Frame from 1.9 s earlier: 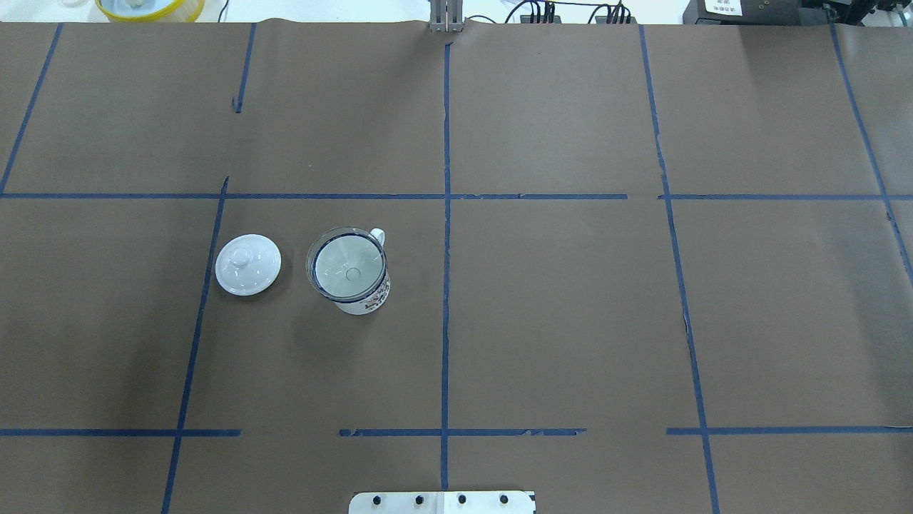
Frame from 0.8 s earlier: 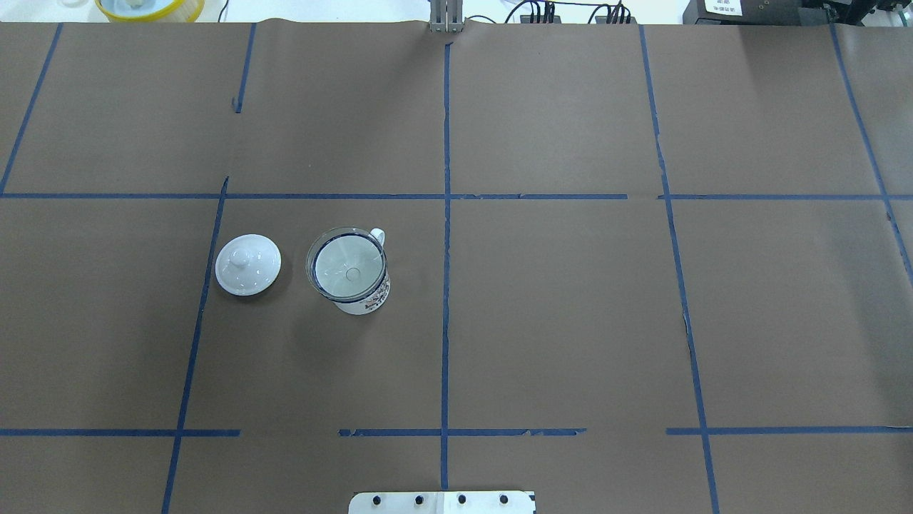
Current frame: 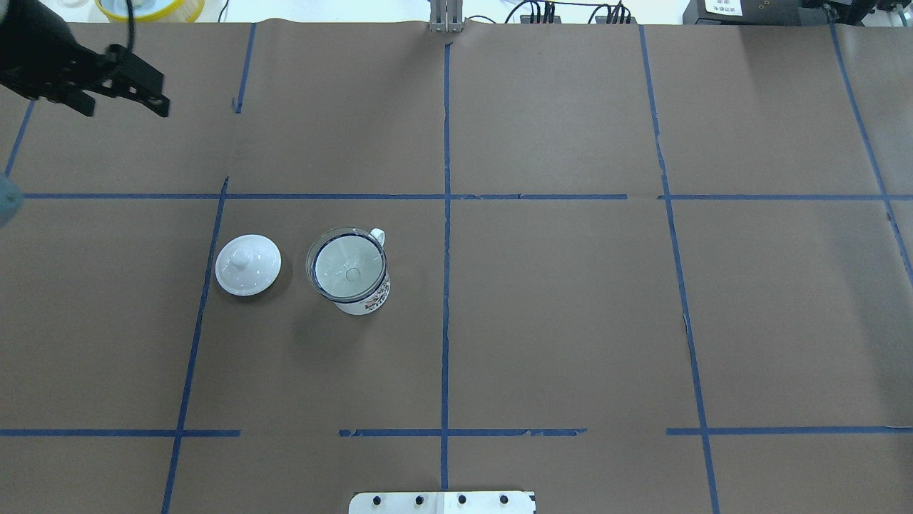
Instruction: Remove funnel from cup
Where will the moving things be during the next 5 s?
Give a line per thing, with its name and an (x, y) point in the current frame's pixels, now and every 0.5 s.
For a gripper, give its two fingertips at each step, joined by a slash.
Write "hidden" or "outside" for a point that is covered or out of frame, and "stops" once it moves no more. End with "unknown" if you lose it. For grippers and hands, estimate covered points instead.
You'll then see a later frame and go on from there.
clear glass funnel: (345, 266) (345, 266) (345, 266) (345, 266) (345, 266) (344, 263) (333, 258) (313, 251) (277, 194) (273, 145) (275, 126)
robot's left gripper: (99, 111)/(169, 112) (218, 173)/(285, 177) (303, 208)/(367, 208) (343, 245)/(402, 249) (364, 269)/(404, 273) (378, 270)/(392, 271) (376, 266)/(382, 266) (362, 260)/(365, 260) (314, 181)/(317, 181) (311, 123)/(314, 122) (292, 90)/(294, 89)

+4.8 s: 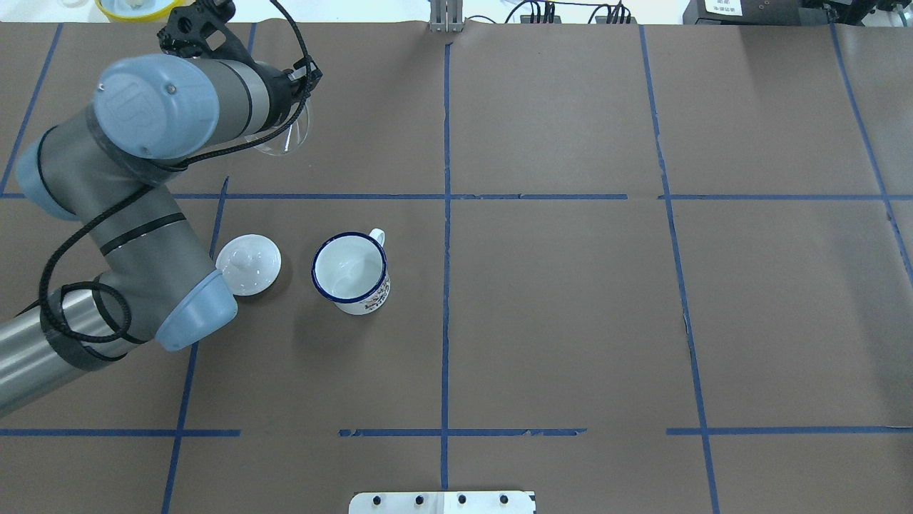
clear glass funnel: (277, 124) (272, 129) (274, 138) (278, 147) stops
robot's left gripper: (301, 94)/(303, 93) (283, 103)/(285, 102) (291, 125)/(292, 123) (287, 130)/(300, 111) (275, 124)/(302, 86) (227, 167)/(274, 138) (203, 217)/(260, 207) (216, 239)/(270, 233) (220, 242)/(267, 237) (222, 245)/(265, 241) (222, 255)/(261, 251)

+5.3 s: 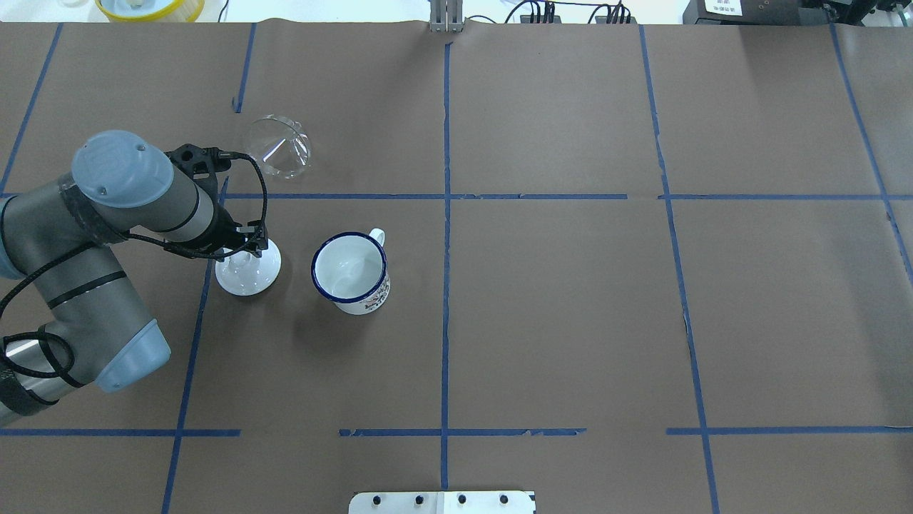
white lid with knob: (248, 264) (248, 264) (249, 264) (250, 264) (250, 264) (250, 264) (250, 264) (250, 264) (250, 264) (242, 253) (218, 201)
robot's left gripper: (225, 257)/(260, 253) (232, 265)/(259, 262) (233, 265)/(260, 262) (233, 265)/(260, 262) (234, 264)/(261, 261) (233, 263)/(260, 261) (233, 262)/(259, 260) (232, 260)/(257, 257) (233, 259)/(255, 256) (229, 250)/(250, 248) (186, 192)/(211, 187)

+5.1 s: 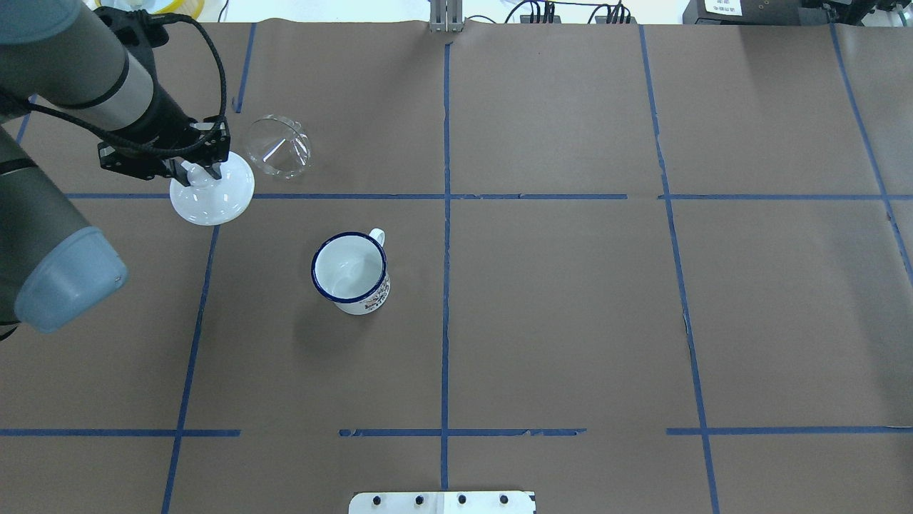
white lid with knob: (211, 187) (304, 221) (345, 258) (349, 267) stops
robot's left gripper: (191, 183)/(217, 177) (285, 209)/(310, 202) (333, 253)/(356, 246) (334, 261)/(357, 255) (333, 261)/(356, 255) (334, 261)/(357, 255) (334, 261)/(356, 255) (334, 261)/(357, 255) (334, 260)/(356, 254) (334, 260)/(356, 254) (322, 260)/(364, 249)

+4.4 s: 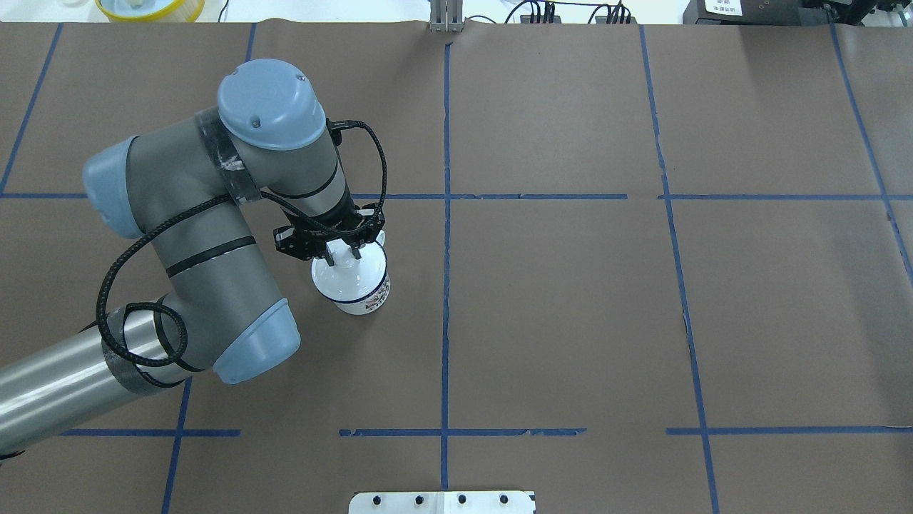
robot's left gripper: (334, 260)/(356, 254) (324, 260)/(362, 250) (309, 254)/(369, 238) (238, 196)/(304, 183) (58, 88)/(128, 97) outside outside outside stops

